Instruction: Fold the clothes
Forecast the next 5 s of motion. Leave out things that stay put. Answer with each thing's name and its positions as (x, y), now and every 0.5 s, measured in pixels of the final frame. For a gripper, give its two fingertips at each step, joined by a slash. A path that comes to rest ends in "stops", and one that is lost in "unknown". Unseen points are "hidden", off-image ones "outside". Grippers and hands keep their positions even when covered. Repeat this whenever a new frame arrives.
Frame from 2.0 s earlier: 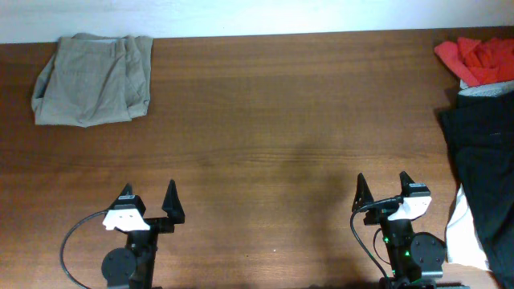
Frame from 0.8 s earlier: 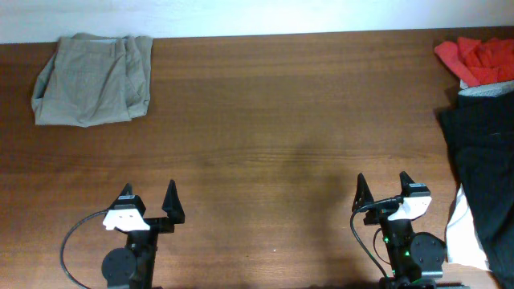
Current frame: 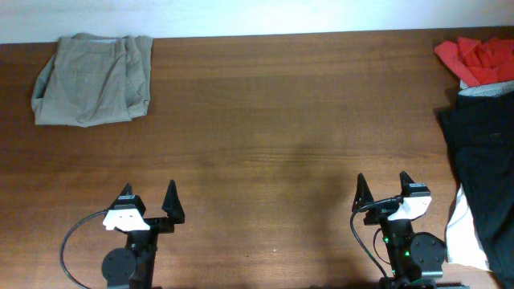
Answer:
robot's right gripper: (361, 175)/(401, 173) (361, 175)/(401, 173) (351, 179)/(389, 170) (322, 206)/(351, 179) (321, 206)/(350, 179) (321, 206)/(350, 179) (315, 227)/(335, 189) (359, 148)/(398, 129) (427, 94)/(469, 96) (439, 123)/(474, 124) (451, 127)/(451, 127)

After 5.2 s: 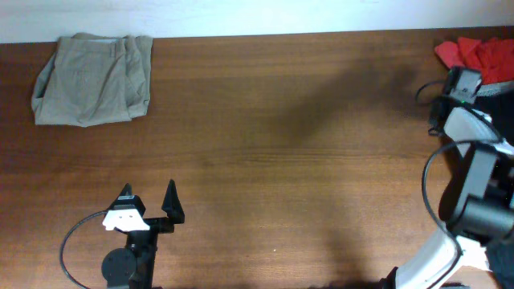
black shorts: (492, 165) (420, 165) (315, 171) (291, 173) (289, 173) (319, 161) (326, 157) (334, 153) (341, 149) stops
robot's left gripper: (130, 185)/(171, 182) (130, 185)/(171, 182) (130, 185)/(171, 182) (130, 185)/(171, 182) (130, 185)/(171, 182) (130, 185)/(171, 182) (130, 185)/(171, 182) (122, 180)/(164, 176) (138, 134)/(181, 143) (209, 140)/(233, 137) (223, 166)/(248, 169)
robot's right gripper: (460, 117)/(460, 117) (348, 75)/(348, 75) (167, 150)/(198, 137) (391, 110)/(430, 126) (389, 159)/(403, 170) (437, 92)/(437, 92) (424, 82)/(458, 106) (420, 83)/(454, 108) stops

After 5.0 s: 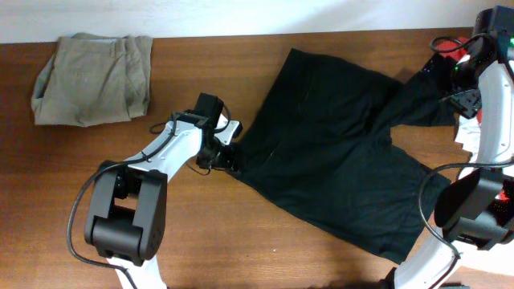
black shorts: (341, 149) (297, 153) (233, 159) (233, 159) (233, 159) (233, 159) (233, 159) (233, 161) (239, 160) (269, 155) (289, 152)
robot's left gripper: (223, 166)/(248, 169) (179, 158)/(179, 158) (110, 175)/(131, 156) (133, 154)/(163, 133) (133, 153)/(163, 132) (132, 150)/(162, 129) (132, 150)/(162, 129) (130, 148)/(161, 128) (130, 146)/(160, 125) (130, 145)/(160, 125) (127, 139)/(157, 119)
robot's right gripper: (419, 82)/(452, 107) (419, 82)/(452, 107) (419, 82)/(452, 107) (420, 78)/(452, 103) (308, 76)/(339, 81) (326, 92)/(327, 92) (325, 126)/(326, 126) (340, 121)/(375, 131) (340, 107)/(365, 116) (343, 112)/(343, 112) (405, 71)/(438, 85)

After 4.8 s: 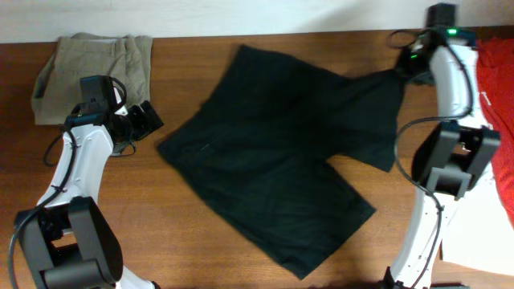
black shorts: (288, 153) (291, 152) (295, 151) (296, 151) (296, 151) (295, 150) (288, 145) (267, 140) (241, 146) (239, 142) (246, 139)
robot's left gripper: (128, 140)/(158, 120) (137, 137)/(169, 121) (139, 149)/(172, 133) (163, 154)/(176, 148) (170, 147)/(170, 147) (170, 147)/(170, 147) (170, 154)/(170, 154) (125, 131)/(125, 131) (108, 125)/(108, 125) (126, 100)/(126, 100) (142, 88)/(148, 85)
robot's right gripper: (403, 73)/(410, 76) (415, 41)/(452, 62) (276, 159)/(318, 156) (274, 200)/(316, 198) (276, 263)/(316, 266) (275, 269)/(313, 270) (293, 268)/(294, 268) (285, 253)/(286, 253) (315, 208)/(316, 208) (321, 142)/(322, 142) (320, 111)/(341, 119)

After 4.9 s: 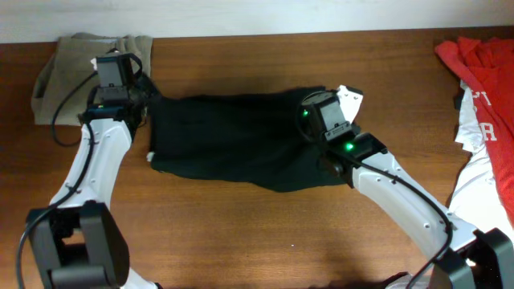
black shorts: (245, 139) (249, 139) (253, 139) (257, 140) (245, 134) (243, 133) (243, 130) (243, 125) (243, 122) (244, 122) (252, 123)
robot's left gripper: (138, 88)/(143, 86) (146, 96)/(178, 88) (167, 109)/(189, 109) (176, 106)/(176, 106) (147, 98)/(147, 98) (146, 98)/(146, 98) (146, 95)/(146, 95) (128, 82)/(138, 80) (135, 104)/(151, 102) (161, 134)/(164, 134) (157, 137)/(158, 136)
robot's right gripper: (327, 120)/(332, 121) (316, 100)/(352, 110) (300, 118)/(333, 128) (301, 120)/(334, 130) (301, 109)/(334, 118) (315, 108)/(330, 112) (320, 89)/(320, 89) (320, 71)/(326, 73) (325, 86)/(337, 89) (314, 138)/(315, 139) (340, 140)/(340, 140)

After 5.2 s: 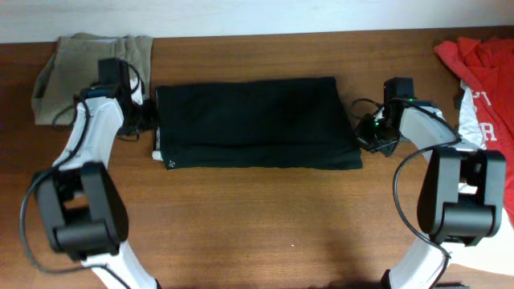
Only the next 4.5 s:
black shorts: (256, 124) (256, 124) (256, 124) (258, 124) (258, 124) (254, 124) (247, 126) (234, 128) (247, 124) (267, 118)
robot's left gripper: (143, 125)/(158, 121) (141, 126)/(174, 118) (144, 126)/(176, 119) (163, 132)/(178, 128) (171, 131)/(171, 131) (147, 136)/(174, 124) (178, 134)/(178, 134) (140, 104)/(140, 104) (193, 82)/(193, 82) (220, 69)/(220, 69)
robot's right gripper: (360, 145)/(361, 145) (358, 127)/(388, 148) (419, 138)/(443, 167) stops

